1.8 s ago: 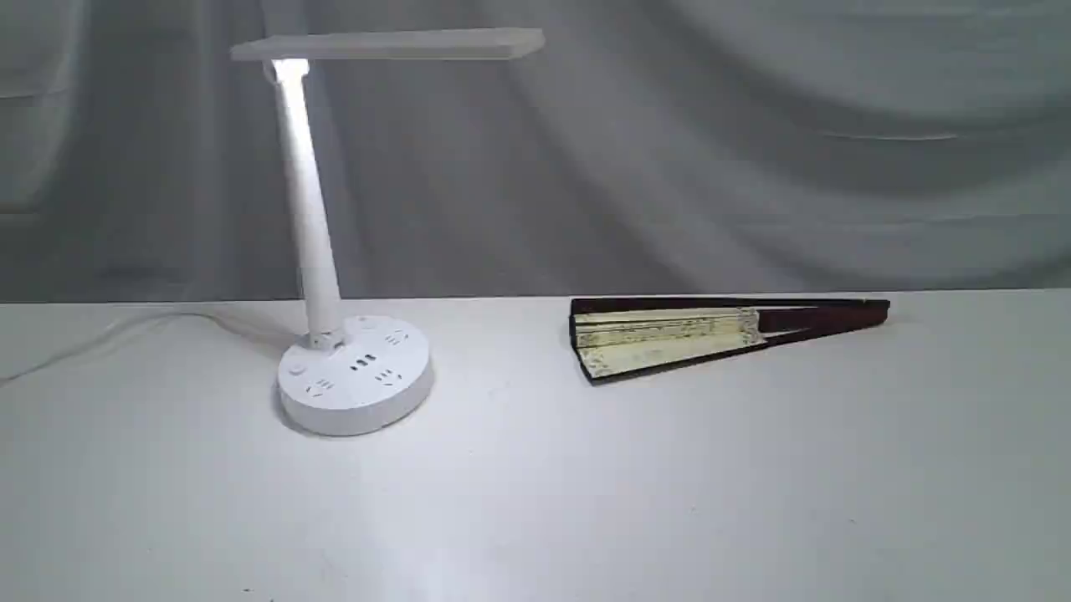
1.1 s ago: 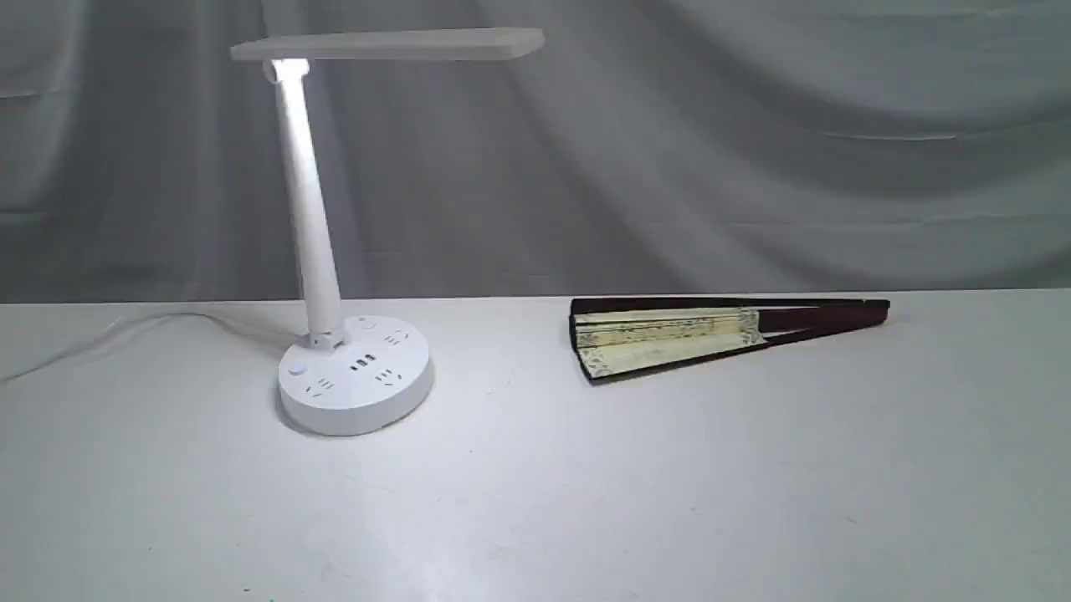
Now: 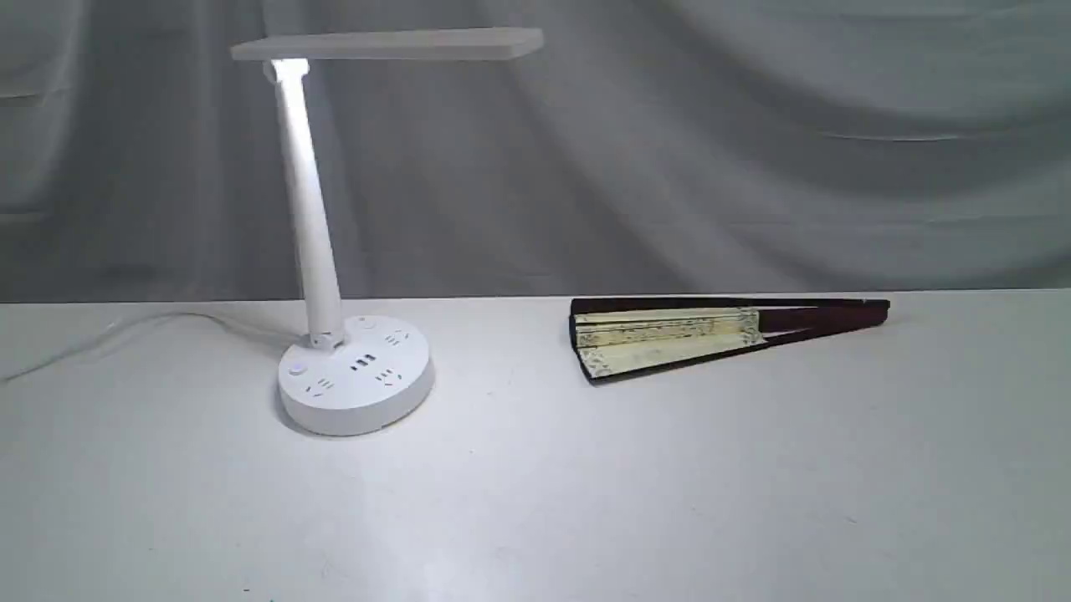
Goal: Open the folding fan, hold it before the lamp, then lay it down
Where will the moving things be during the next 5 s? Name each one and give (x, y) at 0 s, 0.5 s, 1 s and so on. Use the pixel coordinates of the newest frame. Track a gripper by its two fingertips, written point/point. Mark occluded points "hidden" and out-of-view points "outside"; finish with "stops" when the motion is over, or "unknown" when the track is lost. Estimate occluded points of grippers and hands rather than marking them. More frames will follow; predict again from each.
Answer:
robot's left gripper: outside outside outside outside (9, 539)/(53, 535) (152, 506)/(189, 509) (273, 523)/(307, 526) (284, 497)/(318, 499) stops
robot's right gripper: outside outside outside outside (1011, 355)/(1069, 364) (901, 324)/(979, 332) (796, 283)/(855, 290) (676, 322)/(721, 324) (629, 343)/(664, 340) (629, 351)/(664, 349) (617, 368)/(646, 368)

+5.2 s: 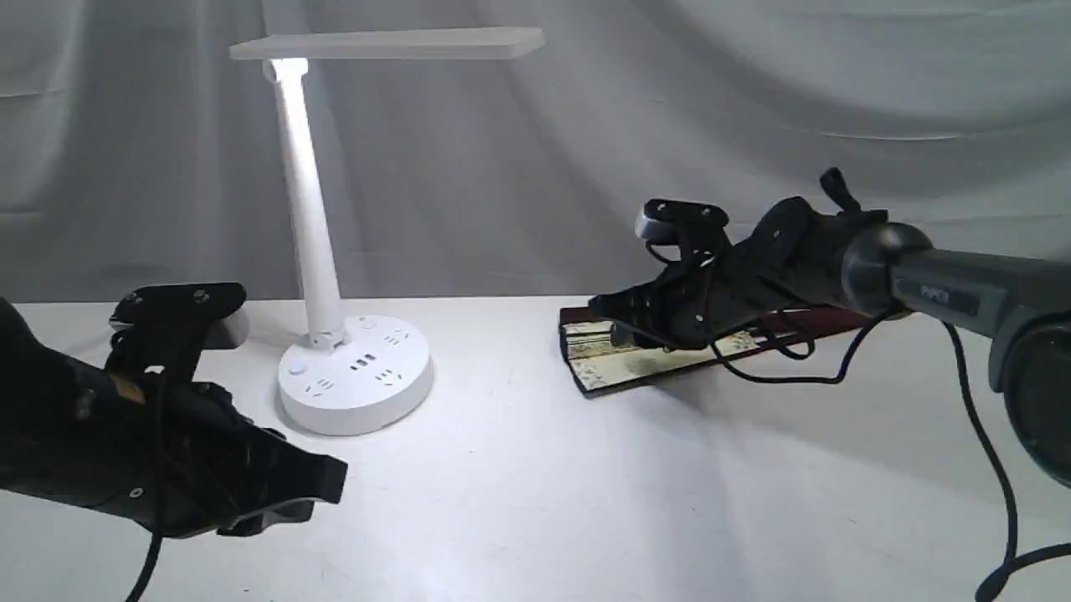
paper folding fan: (694, 338) (694, 338) (691, 356) (665, 389) (646, 403) (646, 403) (646, 403) (639, 413) (607, 431) (588, 439) (579, 441)
robot's left gripper: (283, 499)/(318, 501) (283, 501)/(317, 503) (282, 507)/(317, 509) (282, 508)/(316, 510) (282, 510)/(316, 512) (289, 510)/(324, 510) (292, 511)/(326, 510) stops
robot's right gripper: (613, 344)/(642, 345) (642, 346)/(682, 346) (642, 379)/(664, 379) (564, 436)/(586, 435) (536, 423)/(572, 414) (714, 366)/(758, 356) (749, 401)/(787, 390) (721, 423)/(756, 421) (650, 429)/(687, 430) (584, 434)/(623, 440) (637, 372)/(674, 396)

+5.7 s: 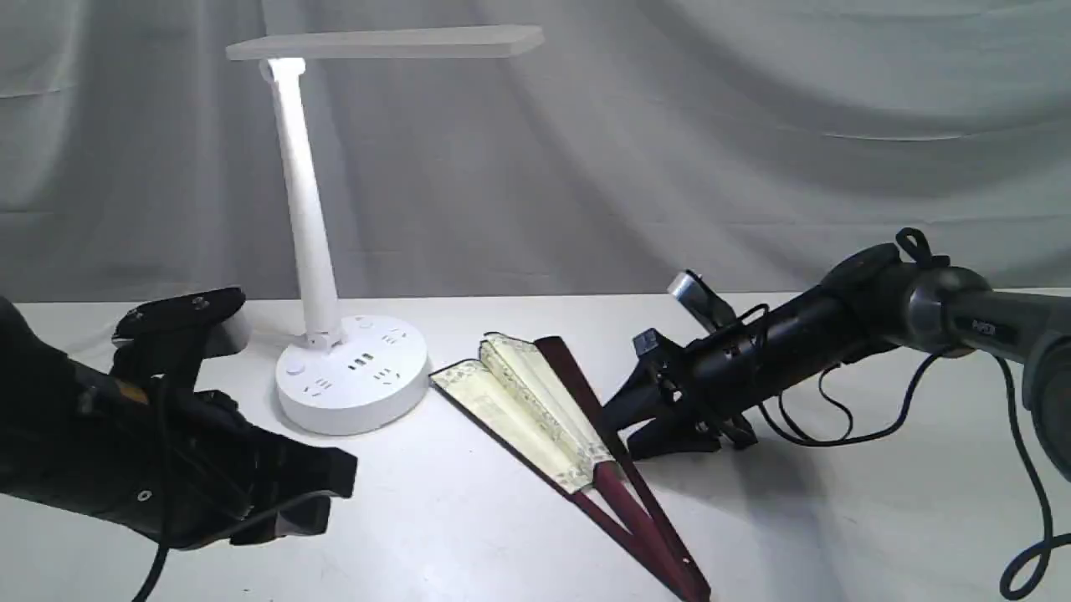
paper folding fan: (566, 443) (551, 434) (537, 425) (542, 346) (569, 366) (596, 386) (613, 405) (613, 415) (613, 419) stops
robot's left gripper: (297, 516)/(331, 514) (297, 519)/(331, 517) (297, 519)/(331, 517) (286, 478)/(316, 481) (219, 526)/(228, 531) (373, 436)/(381, 442) (335, 419)/(365, 435) (349, 459)/(397, 449) (440, 496)/(456, 428) (514, 424)/(515, 355) (555, 406)/(552, 351)
robot's right gripper: (597, 429)/(629, 454) (551, 426)/(580, 455) (560, 438)/(564, 442) (560, 348)/(564, 352) (604, 306)/(607, 311) (657, 366)/(660, 372) (659, 417)/(662, 422) (658, 434)/(661, 439) (659, 436)/(662, 441) (661, 446)/(664, 450) (661, 446)/(664, 450)

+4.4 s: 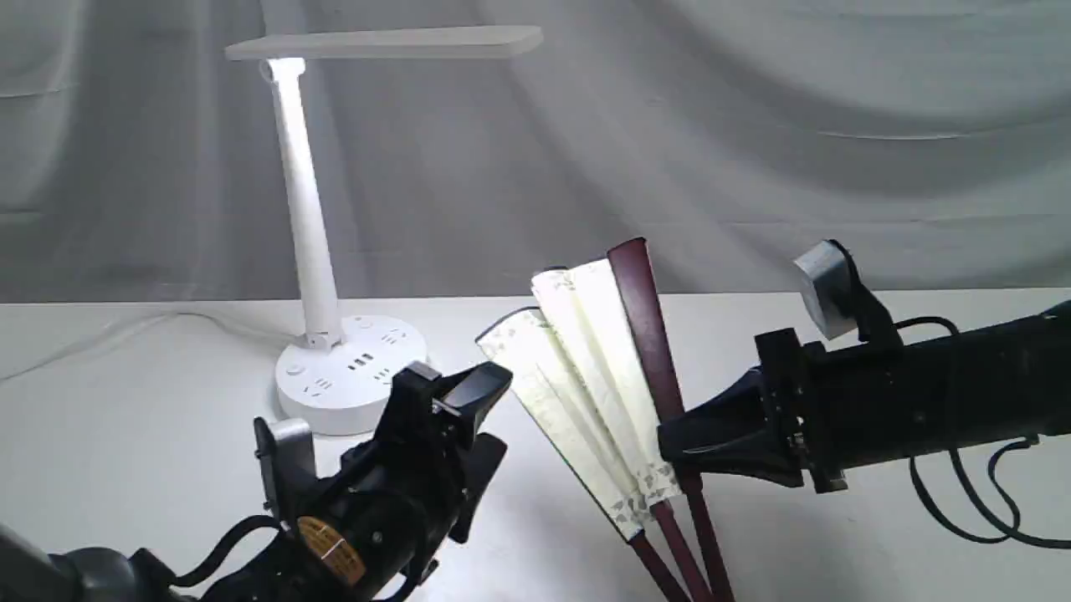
paper folding fan: (613, 423) (612, 425) (611, 426) (622, 445) (631, 450) (637, 445) (637, 445) (634, 432) (626, 409) (642, 394) (688, 377)
robot's left gripper: (496, 449)/(501, 379) (551, 409)/(546, 342) (554, 386)/(553, 372) (562, 386)/(562, 379) (576, 389)/(576, 387) (579, 382)/(578, 380) (579, 382)/(578, 380) (579, 383)/(578, 380) (549, 332)/(549, 330) (517, 325)/(517, 322) (513, 335)/(512, 333)
robot's right gripper: (661, 445)/(664, 450) (661, 446)/(664, 450) (661, 446)/(664, 450) (648, 451)/(653, 456) (630, 413)/(653, 452) (644, 349)/(667, 393) (657, 338)/(679, 376) (666, 346)/(672, 357) (669, 311)/(674, 323) (711, 305)/(716, 317) (827, 294)/(831, 307)

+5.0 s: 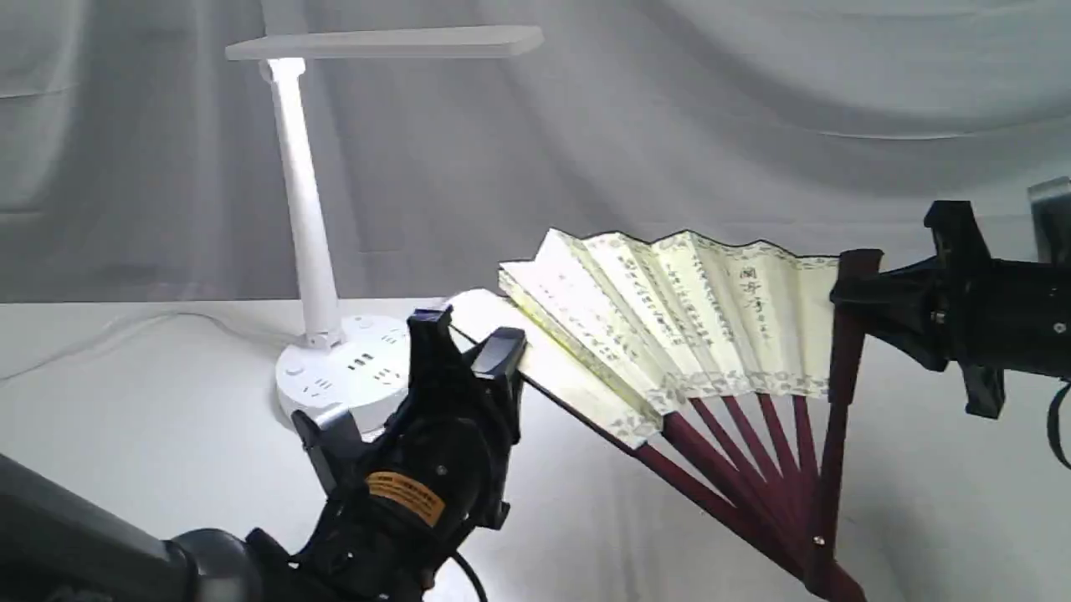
paper folding fan: (691, 376) (747, 404) (776, 402) (787, 381) (786, 365) (776, 353) (754, 342) (678, 345) (612, 355) (582, 343) (574, 311)
robot's left gripper: (517, 339)/(517, 336) (549, 366)/(549, 363) (544, 375)/(543, 372) (511, 366)/(510, 363) (494, 365)/(493, 362) (488, 357)/(487, 353) (472, 366)/(470, 362) (393, 388)/(391, 384) (312, 400)/(311, 396) (279, 383)/(277, 379) (258, 344)/(256, 338)
robot's right gripper: (833, 295)/(837, 308) (936, 355)/(939, 369) (1013, 390)/(1015, 405) outside outside outside outside (1044, 356)/(1044, 372) (947, 355)/(947, 371) (935, 352)/(935, 368) (963, 296)/(964, 312)

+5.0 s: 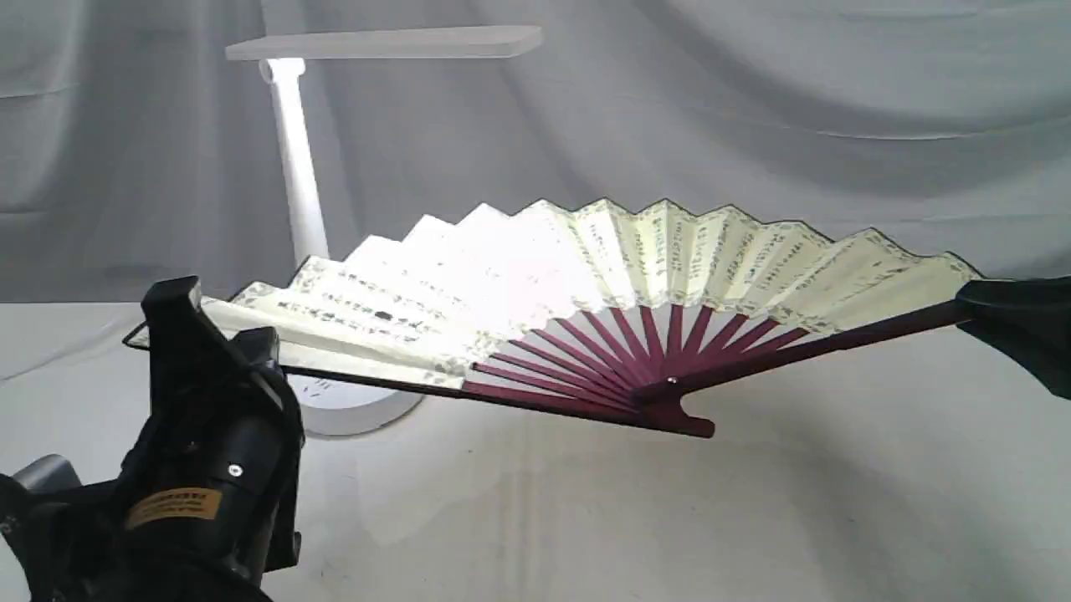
paper folding fan: (574, 311) (537, 298) (505, 256) (461, 233) (439, 221) (434, 218) (426, 206) (417, 192) stops
robot's left gripper: (258, 344)/(256, 338) (215, 327)/(212, 320) (166, 270)/(163, 263) (99, 263)/(95, 257) (74, 240)/(69, 233) (73, 239)/(68, 233) (52, 229)/(47, 222) stops
robot's right gripper: (963, 296)/(964, 312) (918, 295)/(920, 313) (906, 240)/(907, 260) (830, 215)/(835, 236) (820, 206)/(825, 228) (819, 204)/(823, 227) (810, 140)/(815, 163) (799, 146)/(805, 168) stops

